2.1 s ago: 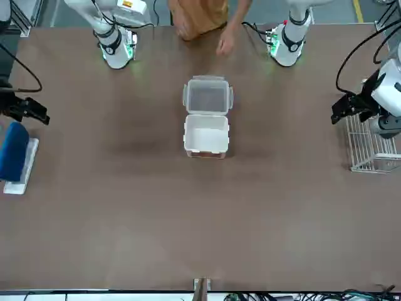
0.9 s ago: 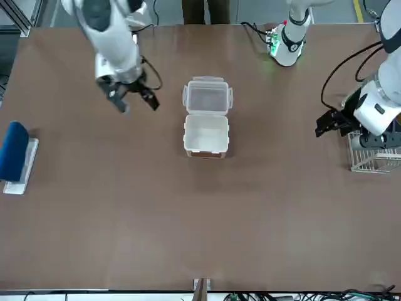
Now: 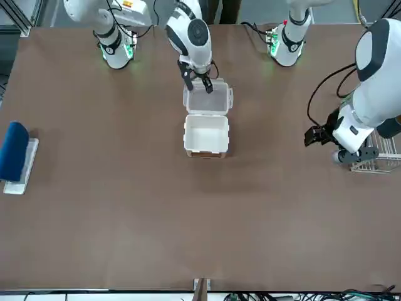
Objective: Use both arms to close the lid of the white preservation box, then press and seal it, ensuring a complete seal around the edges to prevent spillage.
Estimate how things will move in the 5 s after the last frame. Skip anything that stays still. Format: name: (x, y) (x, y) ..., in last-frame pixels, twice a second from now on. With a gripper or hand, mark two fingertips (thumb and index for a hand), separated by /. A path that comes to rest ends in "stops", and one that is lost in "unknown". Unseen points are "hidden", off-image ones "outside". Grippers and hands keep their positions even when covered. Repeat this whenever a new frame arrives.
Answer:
white hinged-lid preservation box: (207, 117) (207, 117) (207, 118) (207, 119) (207, 117) (207, 115) (207, 116) (207, 121) (207, 130) (207, 135) (207, 135)
left gripper: (208, 93)/(212, 91) (211, 90)/(215, 88) (210, 87)/(214, 84) (208, 89)/(212, 86) (209, 86)/(213, 83) (209, 83)/(214, 81) (207, 86)/(212, 84) (203, 98)/(209, 96) (195, 127)/(200, 125) (188, 150)/(194, 148) (196, 149)/(202, 147)
right gripper: (306, 147)/(305, 140) (301, 150)/(300, 145) (298, 153)/(296, 147) (299, 154)/(298, 147) (302, 154)/(300, 148) (300, 156)/(298, 151) (296, 157)/(294, 151) (288, 158)/(287, 152) (288, 160)/(286, 154) (285, 161)/(284, 155) (275, 158)/(273, 152)

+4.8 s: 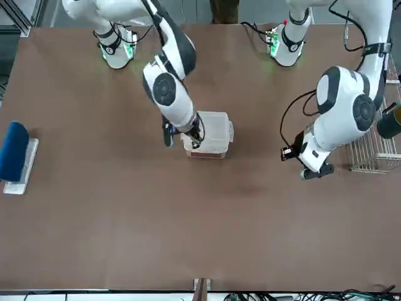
left gripper: (194, 149)/(199, 147) (201, 149)/(206, 147) (208, 149)/(213, 147) stops
right gripper: (283, 161)/(281, 155) (264, 153)/(261, 148) (245, 146)/(242, 141) (238, 142)/(235, 138) (232, 139)/(229, 135) stops

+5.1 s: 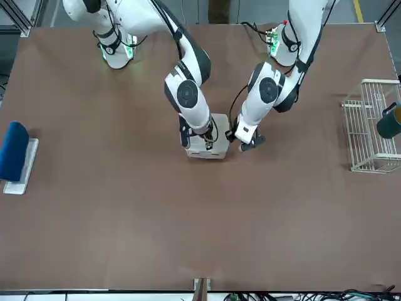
human hand on the right: outside outside outside outside outside outside outside (239, 5)/(241, 8) (241, 6)/(243, 9) (231, 5)/(234, 9) (229, 4)/(231, 9)

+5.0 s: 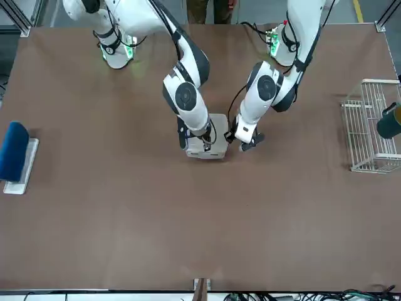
left gripper: (205, 151)/(211, 150) (205, 151)/(211, 150) (205, 151)/(211, 150) (205, 151)/(211, 150) (205, 151)/(211, 150) (205, 151)/(211, 150) (205, 151)/(211, 150) (198, 150)/(204, 148) (182, 147)/(187, 144) (169, 137)/(169, 132) (174, 134)/(174, 129)
right gripper: (229, 142)/(226, 137) (229, 142)/(226, 137) (229, 142)/(226, 137) (229, 142)/(226, 137) (229, 142)/(226, 137) (226, 134)/(222, 130) (229, 136)/(225, 131) (226, 137)/(222, 132) (222, 137)/(219, 132) (199, 130)/(195, 127) (189, 137)/(185, 134)
human hand on the right: (229, 4)/(231, 9) (222, 8)/(226, 13) (221, 9)/(224, 14) (222, 11)/(226, 16) (222, 9)/(226, 15) (222, 9)/(226, 15) (219, 4)/(227, 13) (223, 4)/(229, 14) outside outside outside

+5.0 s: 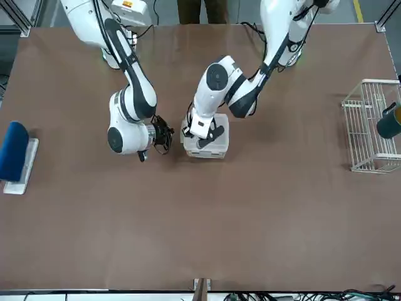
left gripper: (174, 134)/(174, 129) (181, 132)/(181, 128) (184, 132)/(184, 128) (185, 131)/(185, 127) (186, 131)/(186, 127) (186, 131)/(186, 127) (185, 131)/(185, 127) (185, 131)/(185, 127) (185, 131)/(185, 127) (185, 133)/(185, 129) (185, 135)/(185, 131)

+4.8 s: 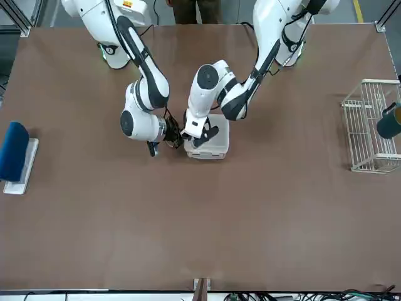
left gripper: (185, 135)/(185, 132) (185, 133)/(185, 130) (182, 132)/(182, 127) (173, 137)/(174, 131) (169, 155)/(171, 150) (177, 178)/(179, 174) (194, 167)/(192, 162) (200, 163)/(197, 160) (206, 159)/(202, 157) stops
right gripper: (189, 139)/(184, 135) (189, 140)/(185, 136) (194, 142)/(189, 138) (207, 144)/(203, 141) (218, 142)/(214, 137) (217, 134)/(213, 130) stops
human hand on the left: (172, 4)/(170, 7) (172, 4)/(170, 7) (173, 3)/(171, 6) (180, 4)/(177, 7) (187, 6)/(184, 9) outside outside outside outside outside outside
human hand on the right: outside outside outside (220, 2)/(222, 5) (234, 3)/(236, 6) outside outside outside outside outside (252, 2)/(254, 4)

